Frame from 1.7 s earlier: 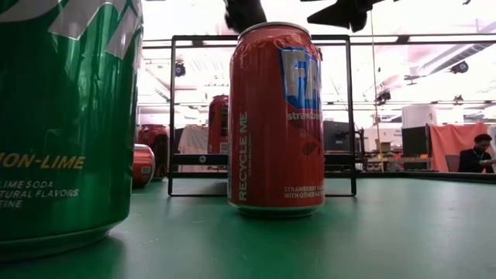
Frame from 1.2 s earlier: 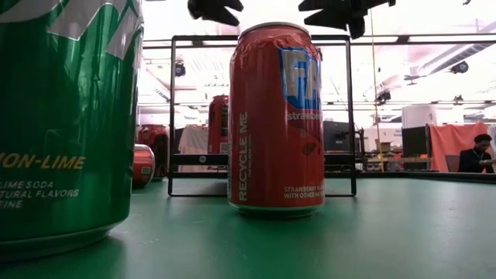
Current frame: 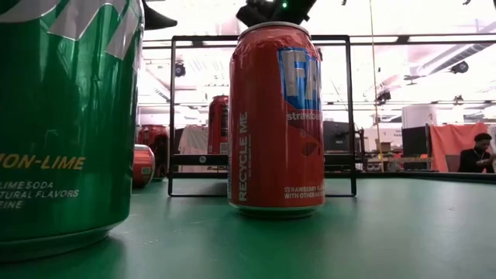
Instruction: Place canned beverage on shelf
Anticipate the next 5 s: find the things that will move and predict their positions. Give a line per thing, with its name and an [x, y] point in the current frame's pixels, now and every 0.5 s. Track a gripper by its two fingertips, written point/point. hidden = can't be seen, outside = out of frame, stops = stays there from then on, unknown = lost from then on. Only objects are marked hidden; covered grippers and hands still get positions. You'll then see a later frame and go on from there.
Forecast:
left gripper: [177, 23]/[172, 26] [171, 28]/[167, 30] stops
right gripper: [262, 51]/[258, 45] [263, 65]/[259, 60] [271, 72]/[267, 67] [268, 72]/[264, 67] [250, 66]/[246, 62] [225, 91]/[222, 88] [248, 66]/[245, 62] [265, 72]/[262, 68] [283, 79]/[280, 75] [290, 84]/[287, 80] [242, 81]/[238, 78]

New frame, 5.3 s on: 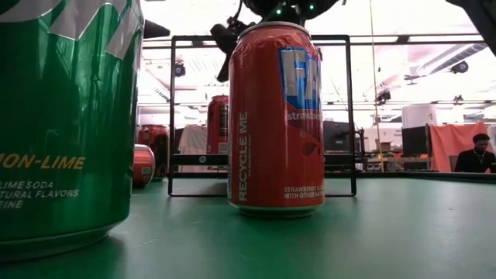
left gripper: [171, 32]/[167, 34] [171, 33]/[167, 35] [171, 35]/[167, 37] [171, 36]/[167, 39] [171, 36]/[167, 39] [168, 47]/[165, 53] [165, 58]/[164, 67] [140, 78]/[133, 85] [119, 110]/[103, 112] [120, 138]/[100, 138] [125, 158]/[107, 158]
right gripper: [221, 82]/[217, 79] [219, 96]/[215, 93] [220, 104]/[216, 101] [222, 104]/[219, 101] [222, 104]/[219, 101] [238, 64]/[235, 59] [254, 24]/[251, 18] [264, 7]/[261, 1] stops

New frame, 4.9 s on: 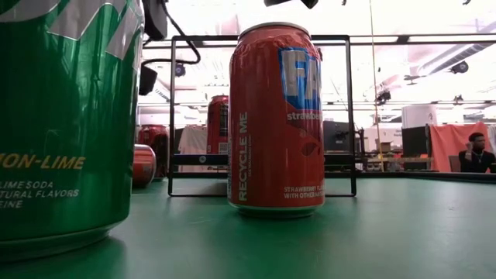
red strawberry Fanta can: [123, 166] [126, 166] [121, 157] [126, 114] [146, 39] [150, 20] [151, 16] [158, 3] stops
left gripper: [124, 155]/[105, 155] [126, 166]/[112, 167] [123, 156]/[109, 158] [126, 113]/[112, 112] [139, 41]/[127, 33] [141, 23]/[130, 14] [143, 19]/[131, 10] [148, 6]/[137, 0] [147, 4]/[136, 0] stops
right gripper: [267, 5]/[263, 0] [267, 5]/[263, 0] [267, 6]/[263, 1] [265, 6]/[261, 0] outside outside [189, 4]/[192, 0] [174, 1]/[180, 0] [167, 5]/[176, 4] [162, 9]/[172, 15] [160, 7]/[169, 13]

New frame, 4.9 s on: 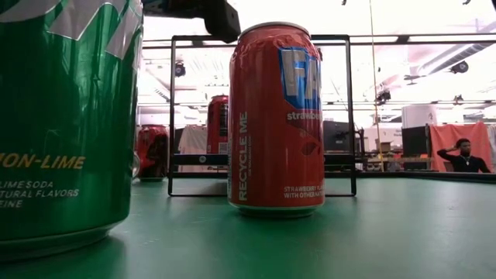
red strawberry Fanta can: [157, 0] [159, 0] hidden hidden hidden [254, 0] [248, 0] [246, 0] [231, 0] [192, 13] [191, 32]
left gripper: [147, 2]/[136, 0] outside outside outside outside outside outside outside outside [186, 0]/[182, 0] [195, 2]/[189, 12]
right gripper: [161, 8]/[171, 14] [149, 5]/[158, 9] outside outside outside outside outside outside outside outside outside

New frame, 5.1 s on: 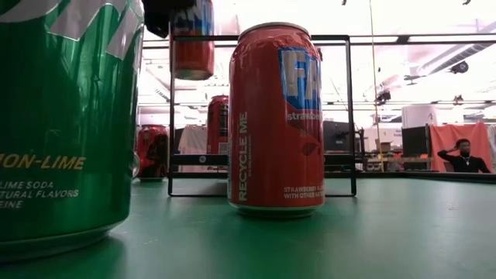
red strawberry Fanta can: [192, 36] [196, 62] [208, 84] [212, 99] [210, 110] [215, 117] stops
left gripper: [197, 3]/[191, 16] [201, 33]/[195, 44] [215, 57]/[206, 67] [221, 73]/[211, 82] [219, 84]/[211, 92] [226, 91]/[216, 98] [226, 91]/[212, 98] [222, 78]/[206, 89] [200, 50]/[196, 69] [180, 54]/[187, 67] [187, 81]/[190, 84]
right gripper: outside outside outside outside outside outside outside outside [267, 3]/[265, 0] [246, 22]/[242, 16] [223, 51]/[217, 45]

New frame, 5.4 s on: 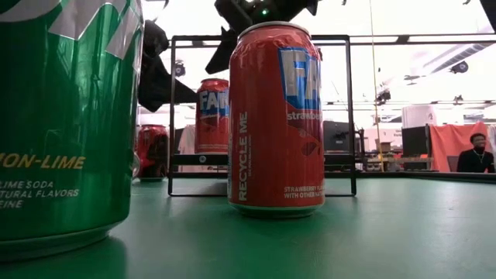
red strawberry Fanta can: [214, 118] [218, 118] [220, 119] [220, 119] [221, 119] stops
left gripper: [201, 99]/[198, 100] [203, 101]/[200, 102] [203, 99]/[200, 101] [204, 86]/[202, 90] [206, 95]/[203, 98] [206, 101]/[203, 104] [203, 95]/[200, 98] [204, 90]/[202, 94] [207, 87]/[205, 92] [209, 87]/[207, 92] [212, 67]/[209, 72]
right gripper: [210, 74]/[205, 70] [214, 84]/[210, 81] [223, 85]/[219, 82] [242, 82]/[239, 79] [246, 83]/[242, 80] [247, 84]/[244, 80] [245, 83]/[241, 79] [246, 83]/[242, 80] [247, 83]/[243, 80] [245, 81]/[241, 78] [248, 74]/[245, 71]

